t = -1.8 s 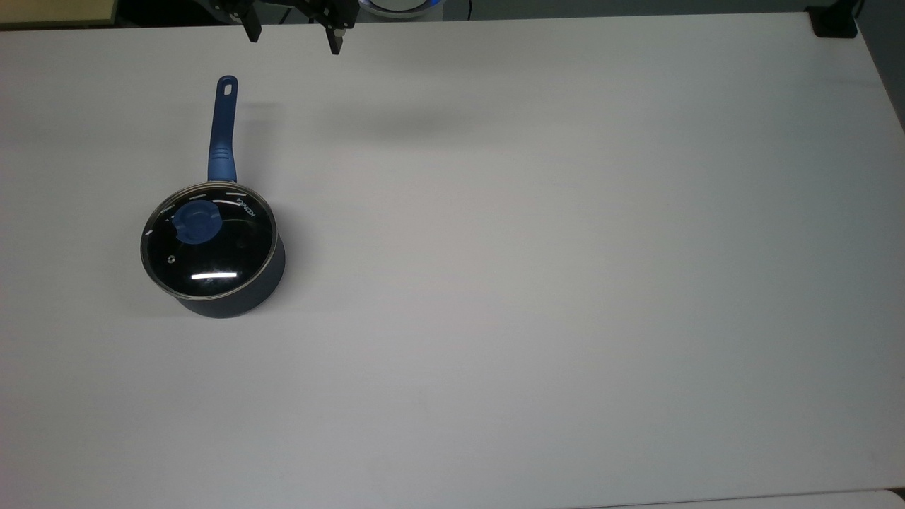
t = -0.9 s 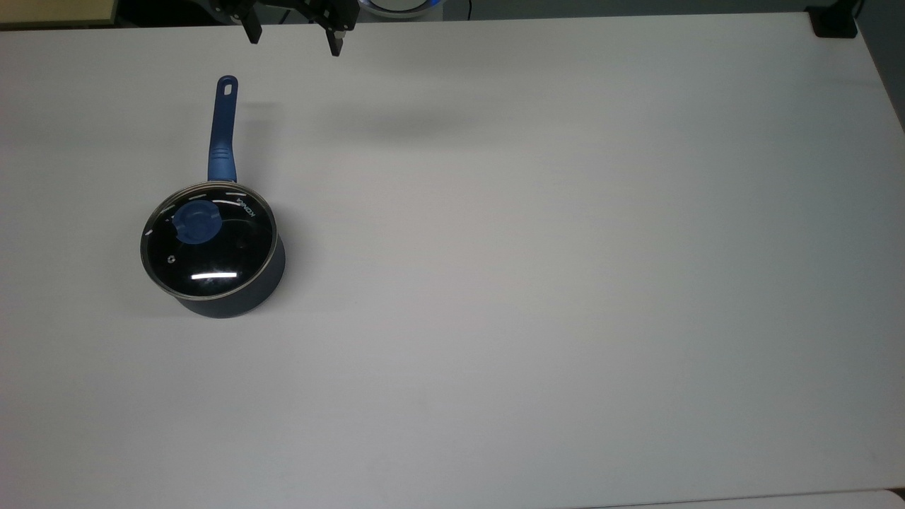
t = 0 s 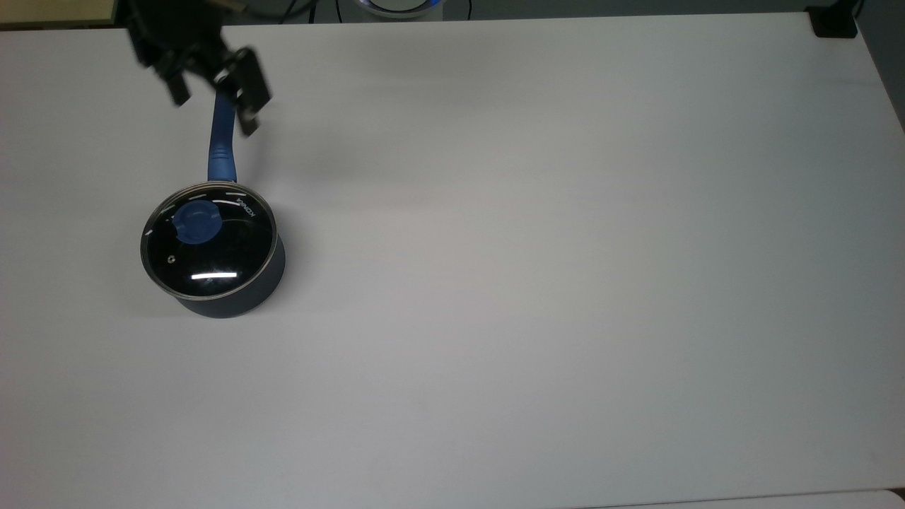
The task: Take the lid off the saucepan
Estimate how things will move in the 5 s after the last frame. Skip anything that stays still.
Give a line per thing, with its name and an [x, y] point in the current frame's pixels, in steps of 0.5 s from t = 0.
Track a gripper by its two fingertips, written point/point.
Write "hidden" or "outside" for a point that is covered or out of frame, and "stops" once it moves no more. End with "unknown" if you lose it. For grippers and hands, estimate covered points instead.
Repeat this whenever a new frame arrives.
gripper: [185, 108]/[246, 133] [129, 128]/[180, 161] [145, 155]/[190, 189] [153, 195]/[192, 235] [169, 208]/[206, 250] [183, 217]/[223, 258] [188, 211]/[227, 251] [198, 200]/[237, 241] [196, 204]/[230, 248] [191, 205]/[222, 250] [195, 212]/[220, 248]

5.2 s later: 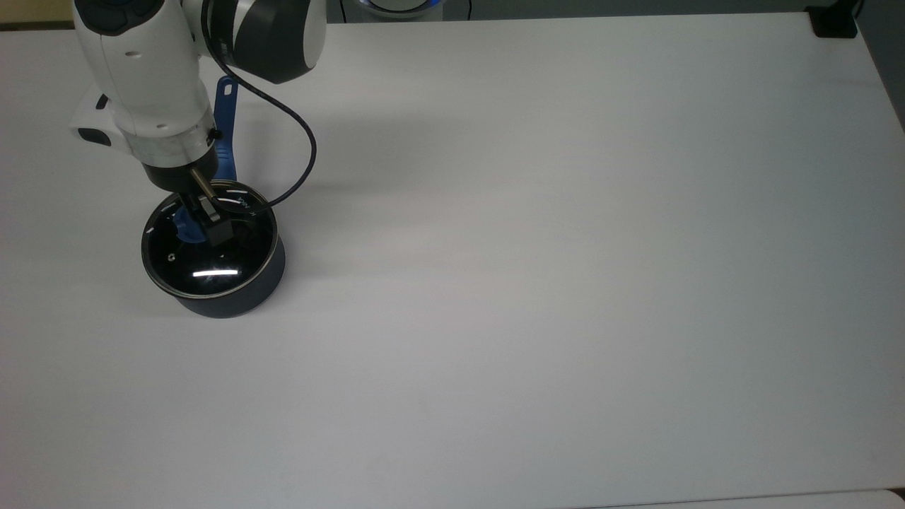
glass lid with blue knob: [209, 239] [203, 237] [191, 230] [222, 228] [309, 226] [388, 209] [435, 178] [447, 170] [454, 174] stops
gripper: [196, 214]/[219, 247] [189, 212]/[212, 246] [168, 200]/[191, 234] [203, 195]/[234, 226] [293, 195]/[331, 221] [370, 185]/[410, 204] [418, 151]/[459, 165] [439, 150]/[479, 160] [444, 158]/[484, 167] stops

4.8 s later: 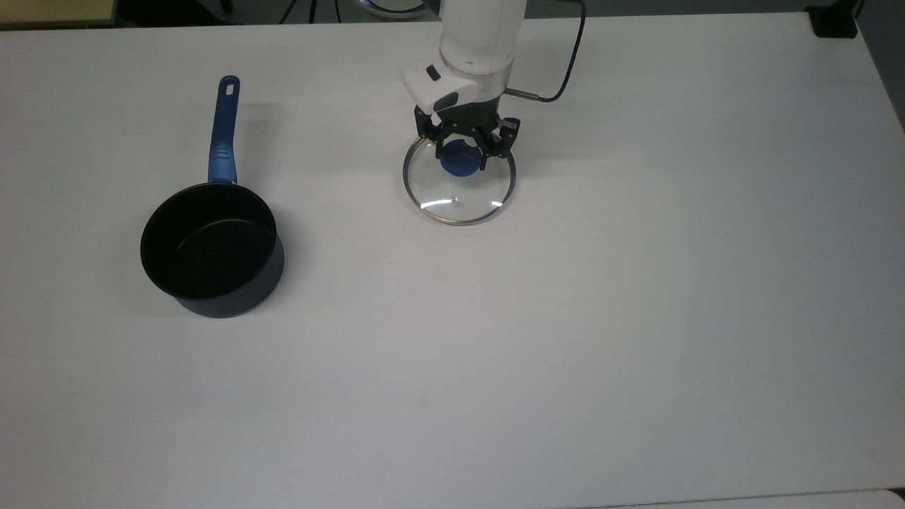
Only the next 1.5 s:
gripper: [445, 158]/[485, 168] [446, 160]/[488, 169] [425, 151]/[482, 166] [380, 107]/[444, 120]

